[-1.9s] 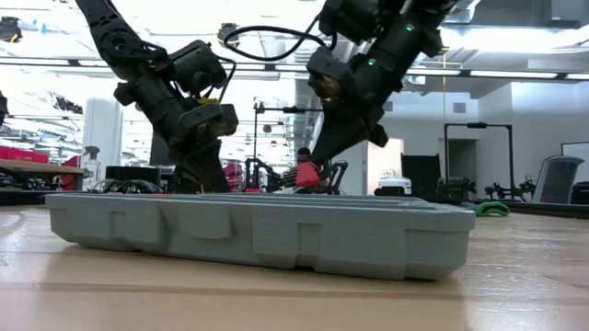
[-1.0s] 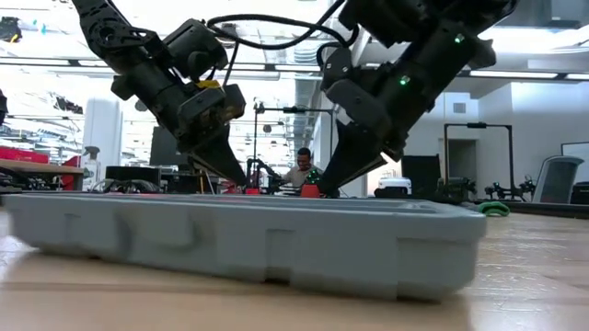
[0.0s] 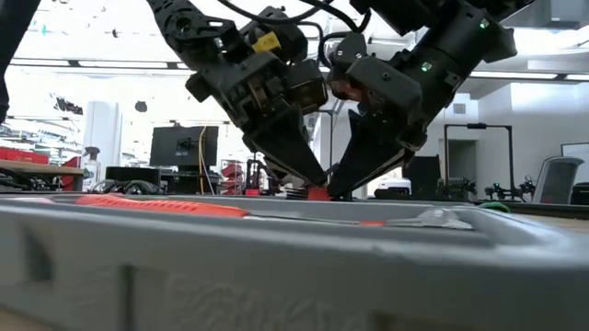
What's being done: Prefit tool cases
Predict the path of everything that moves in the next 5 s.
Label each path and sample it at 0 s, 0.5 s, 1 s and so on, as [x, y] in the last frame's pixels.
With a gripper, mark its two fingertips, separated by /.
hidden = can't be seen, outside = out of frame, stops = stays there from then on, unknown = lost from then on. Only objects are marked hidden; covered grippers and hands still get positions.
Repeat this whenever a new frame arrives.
gray plastic tool case: [267, 271] [267, 271] [269, 271] [274, 272] [286, 274] [292, 275] [294, 273] [231, 256] [182, 241] stops
hex key set in red holder: [316, 196] [322, 198] [322, 198] [322, 198] [320, 198] [322, 198] [310, 198] [297, 199] [293, 199] [289, 198] [284, 198]
left gripper: [325, 181]/[319, 185] [319, 171]/[314, 175] [322, 177]/[317, 180] [322, 186]/[317, 188] [313, 200]/[307, 201] [310, 200]/[303, 201] [297, 198]/[291, 199] [292, 196]/[286, 197] [297, 192]/[291, 194] [295, 186]/[290, 188] [302, 173]/[297, 175]
right gripper: [328, 193]/[333, 197] [326, 177]/[339, 188] [354, 186]/[370, 195] [377, 194]/[396, 202] [377, 195]/[401, 205] [377, 195]/[401, 205] [362, 199]/[384, 206] [339, 201]/[359, 205] [329, 199]/[348, 204] [324, 199]/[342, 204] [319, 199]/[337, 203]

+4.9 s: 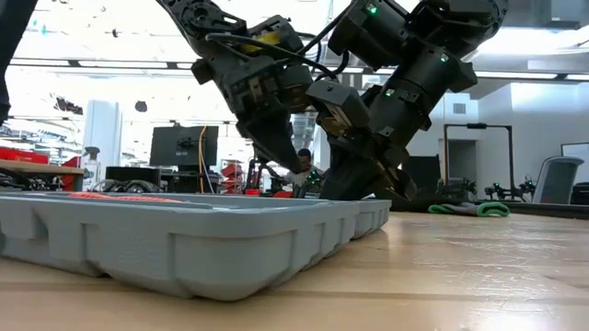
gray plastic tool case: [179, 239] [180, 238] [182, 235] [182, 234] [181, 234] [179, 234] [189, 229] [198, 225] stops
left gripper: [302, 171]/[297, 173] [302, 182]/[297, 184] [293, 189]/[288, 191] [284, 188]/[279, 190] [266, 176]/[260, 178] [238, 192]/[233, 195] [243, 197]/[237, 200] [248, 202]/[242, 204] [249, 203]/[243, 205] [258, 177]/[252, 180] [230, 196]/[225, 198]
right gripper: [319, 199]/[337, 203] [318, 199]/[336, 203] [316, 199]/[333, 203] [315, 199]/[332, 203] [311, 198]/[328, 202] [294, 183]/[303, 189] [289, 189]/[297, 194] [283, 195]/[291, 199] [271, 178]/[277, 186] [277, 179]/[282, 184] [279, 178]/[283, 183]

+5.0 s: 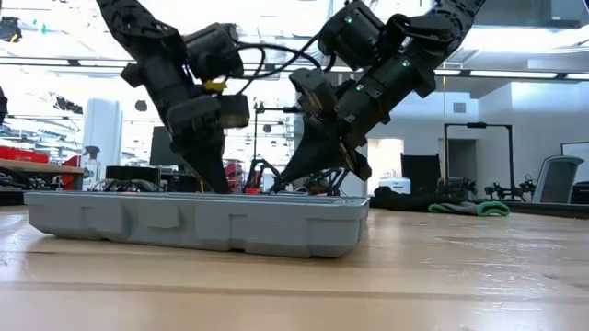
gray plastic tool case: [201, 222] [213, 222] [225, 222] [237, 230] [239, 230] [244, 229] [247, 229] [261, 233] [259, 232] stops
red-handled hand tool: hidden hidden hidden hidden [317, 197] [321, 197] [323, 197] [329, 193] [326, 194] stops
left gripper: [230, 196]/[225, 198] [244, 191]/[238, 193] [258, 187]/[252, 188] [274, 202]/[267, 204] [278, 201]/[271, 203] [290, 195]/[283, 197] [303, 186]/[297, 189] [325, 198]/[318, 200] [310, 199]/[304, 201] [310, 166]/[305, 170] [319, 173]/[314, 178]
right gripper: [279, 178]/[283, 183] [289, 186]/[295, 190] [299, 194]/[306, 198] [308, 175]/[316, 188] [339, 174]/[357, 188] [345, 194]/[365, 198] [338, 187]/[347, 192] [348, 192]/[355, 197] [347, 191]/[354, 197] [339, 173]/[346, 179] [343, 175]/[351, 182]

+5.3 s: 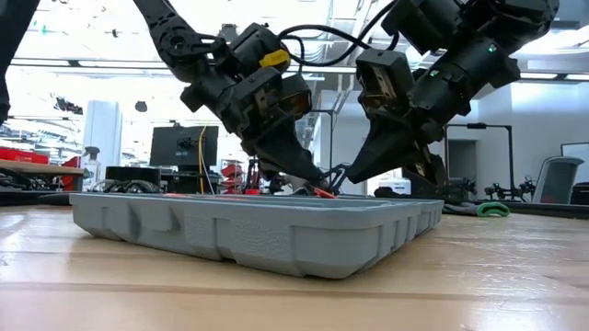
gray plastic tool case: [257, 231] [257, 231] [257, 231] [263, 231] [270, 232] [274, 233] [272, 233] [275, 233] [292, 235] [295, 237] [300, 237]
left gripper: [325, 177]/[319, 182] [302, 181]/[296, 184] [318, 187]/[313, 190] [322, 188]/[316, 191] [326, 189]/[319, 192] [313, 181]/[307, 185] [276, 159]/[270, 163] [209, 191]/[200, 195] [212, 204]/[203, 206] [217, 204]/[208, 206] [228, 202]/[219, 205]
right gripper: [346, 177]/[353, 183] [333, 190]/[342, 198] [332, 199]/[341, 202] [331, 193]/[339, 197] [329, 187]/[337, 192] [318, 153]/[323, 159] [291, 78]/[292, 84] [269, 76]/[270, 82] [258, 109]/[259, 115] [282, 114]/[284, 119] [397, 134]/[404, 140]

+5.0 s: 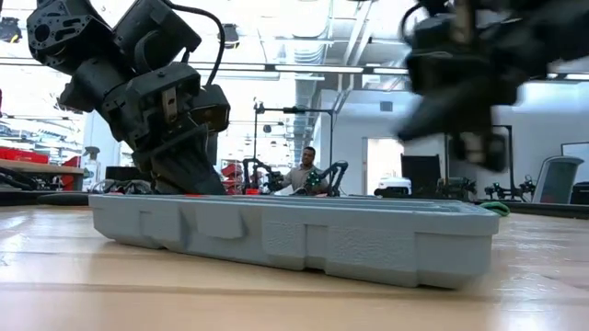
gray plastic tool case: [300, 237] [312, 234] [362, 223] [364, 227] stops
left gripper: [228, 202]/[219, 205] [232, 202]/[223, 204] [247, 192]/[239, 195] [258, 154]/[251, 159] [277, 133]/[271, 138] [276, 157]/[271, 160] [295, 176]/[290, 178] [310, 193]/[304, 195] [307, 199]/[300, 200] [299, 198]/[294, 199] [302, 197]/[296, 198]
right gripper: [397, 134]/[404, 140] [410, 201]/[424, 205] [378, 191]/[392, 198] [388, 163]/[396, 170] [384, 142]/[392, 149] [373, 154]/[382, 160] [369, 154]/[381, 164] [366, 155]/[381, 167] stops

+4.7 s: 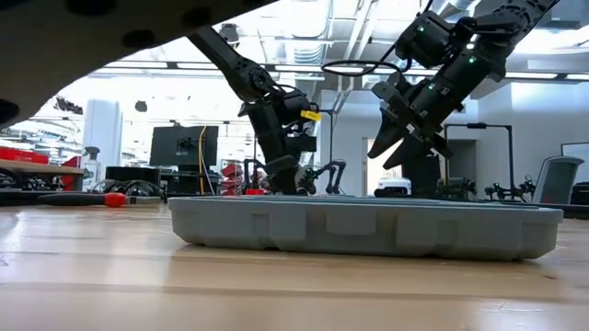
left gripper: [295, 198]/[290, 199] [306, 197]/[301, 198] [315, 196]/[309, 198] [316, 196]/[310, 198] [317, 197]/[311, 198] [318, 197]/[312, 198] [319, 197]/[312, 198] [316, 198]/[309, 199] [306, 199]/[300, 200] [294, 199]/[289, 200] [305, 194]/[300, 196]
right gripper: [368, 157]/[384, 168] [368, 157]/[384, 169] [368, 157]/[384, 169] [369, 157]/[384, 169] [369, 157]/[385, 169] [370, 160]/[384, 170] [372, 164]/[383, 173] [368, 172]/[377, 178] [355, 185]/[363, 190] [341, 195]/[349, 198] [342, 188]/[349, 192]

